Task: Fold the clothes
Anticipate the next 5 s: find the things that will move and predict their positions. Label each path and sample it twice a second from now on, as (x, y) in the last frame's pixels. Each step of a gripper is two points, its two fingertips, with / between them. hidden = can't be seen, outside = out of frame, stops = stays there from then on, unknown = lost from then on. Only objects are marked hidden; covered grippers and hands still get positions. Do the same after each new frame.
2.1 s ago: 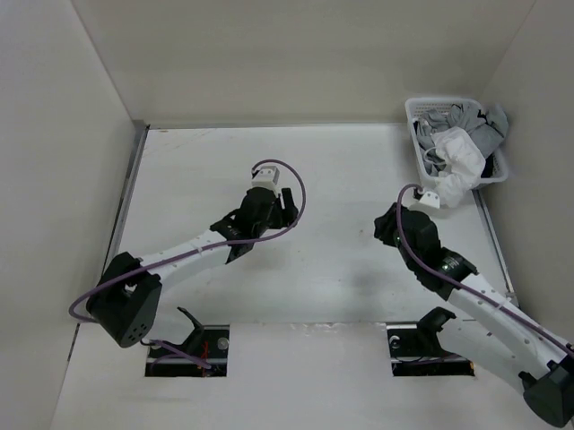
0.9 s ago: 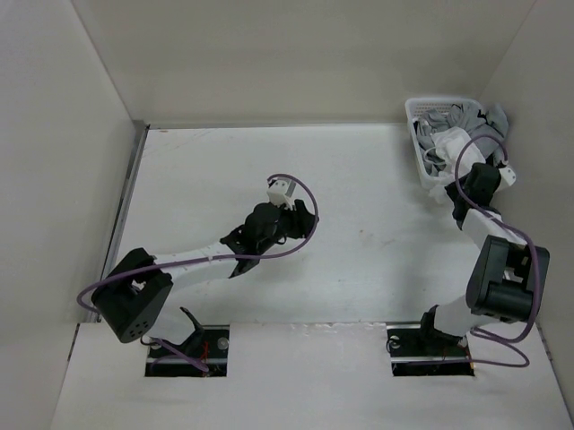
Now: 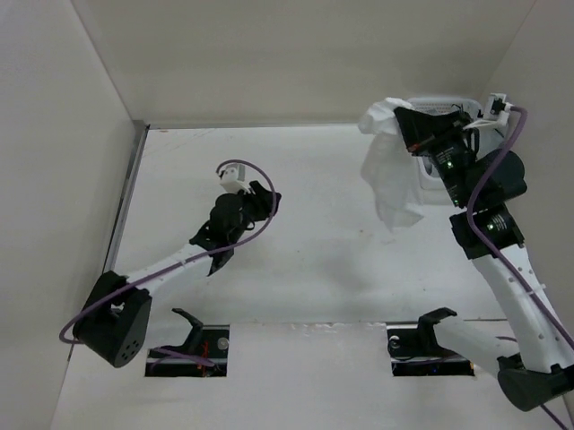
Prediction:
white tank top: (391, 164) (315, 213) (307, 228) (307, 228) (307, 228) (315, 228) (327, 227) (331, 229) (333, 225) (343, 199) (345, 194)
robot's left gripper: (268, 196)/(279, 194) (234, 201)/(243, 196) (271, 215)/(277, 213) (244, 225)/(252, 221) (228, 217)/(235, 212) (227, 215)/(233, 210) (252, 227)/(260, 224) (290, 238)/(301, 237) (295, 236)/(299, 236) (280, 187)/(282, 187) (275, 206)/(278, 206)
robot's right gripper: (400, 106)/(400, 106) (343, 171)/(347, 174) (328, 230)/(328, 230) (279, 251)/(286, 249) (278, 251)/(284, 249) (282, 249)/(282, 249) (344, 161)/(344, 161) (363, 190)/(363, 190) (362, 166)/(362, 166) (387, 105)/(387, 105) (454, 90)/(454, 90)

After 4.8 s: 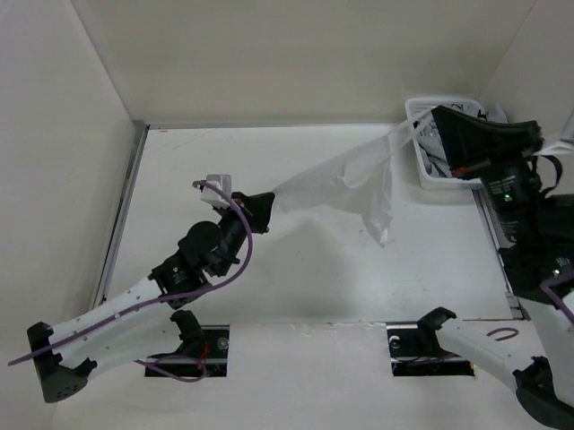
white tank top: (352, 179) (333, 219) (323, 236) (323, 236) (323, 236) (319, 236) (309, 234) (304, 232) (303, 231) (303, 231) (297, 221)
robot's left gripper: (270, 192)/(272, 192) (276, 212)/(278, 212) (252, 202)/(259, 199) (265, 246)/(275, 245) (261, 262)/(271, 261) (258, 252)/(260, 252) (240, 253)/(242, 252) (243, 259)/(245, 258) (249, 255)/(250, 254) (249, 253)/(251, 253) (244, 225)/(245, 224)
robot's right gripper: (437, 102)/(437, 102) (370, 62)/(370, 62) (345, 110)/(350, 113) (343, 216)/(343, 216) (347, 251)/(350, 252) (350, 256)/(356, 258) (354, 262)/(357, 263) (355, 222)/(360, 224) (342, 271)/(348, 273) (341, 275)/(343, 276) (348, 241)/(348, 241)

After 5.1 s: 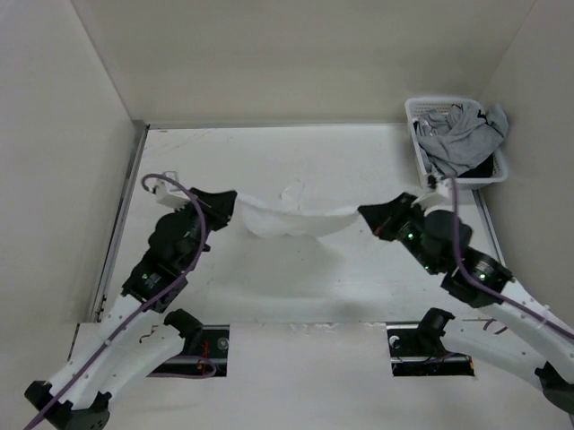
white tank top: (295, 218) (292, 209) (291, 179) (288, 148) (288, 199) (291, 224) (292, 224) (292, 225) (293, 238) (295, 218) (297, 194)
robot's left gripper: (233, 192)/(234, 191) (207, 147)/(209, 146) (223, 144)/(225, 142) (213, 126)/(215, 124) (227, 244)/(228, 243) (232, 260)/(235, 257) (230, 275)/(238, 271) (236, 272)/(238, 271) (227, 275)/(228, 274) (234, 206)/(235, 205) (244, 152)/(245, 150)
robot's right gripper: (360, 206)/(360, 206) (386, 155)/(386, 155) (352, 139)/(352, 139) (361, 117)/(361, 117) (345, 251)/(345, 251) (343, 267)/(343, 267) (347, 268)/(347, 268) (347, 267)/(347, 267) (351, 287)/(351, 287) (352, 222)/(352, 222) (353, 161)/(353, 161)

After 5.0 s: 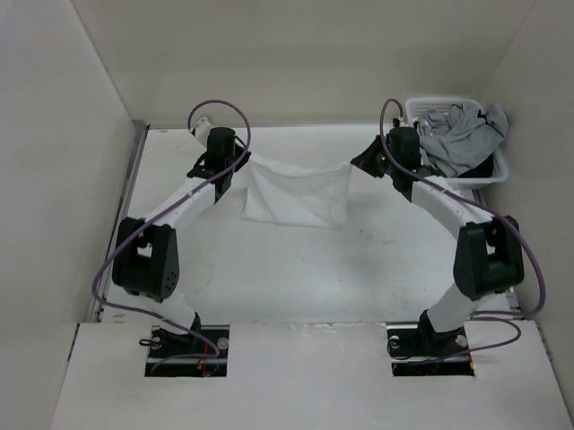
white tank top: (297, 193) (297, 194) (297, 194) (297, 194) (296, 196) (289, 211) (287, 242) (290, 236) (290, 225) (289, 232) (289, 238)
robot's left gripper: (244, 152)/(245, 150) (236, 185)/(240, 182) (245, 214)/(251, 209) (246, 210)/(248, 208) (246, 211)/(247, 209) (223, 189)/(225, 188) (213, 208)/(215, 207) (237, 193)/(238, 192) (231, 206)/(232, 204) (229, 232)/(230, 231) (224, 245)/(228, 241)
robot's right gripper: (353, 161)/(353, 161) (353, 175)/(353, 175) (348, 211)/(349, 211) (346, 221)/(350, 224) (345, 219)/(345, 219) (354, 206)/(354, 206) (360, 229)/(360, 229) (348, 197)/(348, 197) (352, 207)/(352, 207) (347, 247)/(347, 247) (344, 252)/(351, 255)

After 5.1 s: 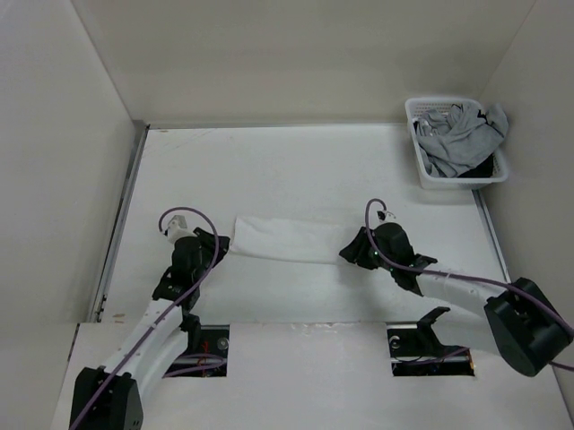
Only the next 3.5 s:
robot's left gripper: (223, 242)/(227, 238) (241, 239)/(245, 236) (251, 235)/(255, 233) (248, 228)/(251, 226) (239, 227)/(243, 224) (267, 234)/(270, 233) (219, 227)/(228, 221) (207, 234)/(218, 226)
robot's right gripper: (341, 252)/(348, 254) (339, 244)/(339, 244) (357, 225)/(357, 225) (295, 226)/(295, 226) (269, 233)/(275, 233) (283, 225)/(283, 225) (352, 203)/(356, 204) (372, 212)/(380, 216)

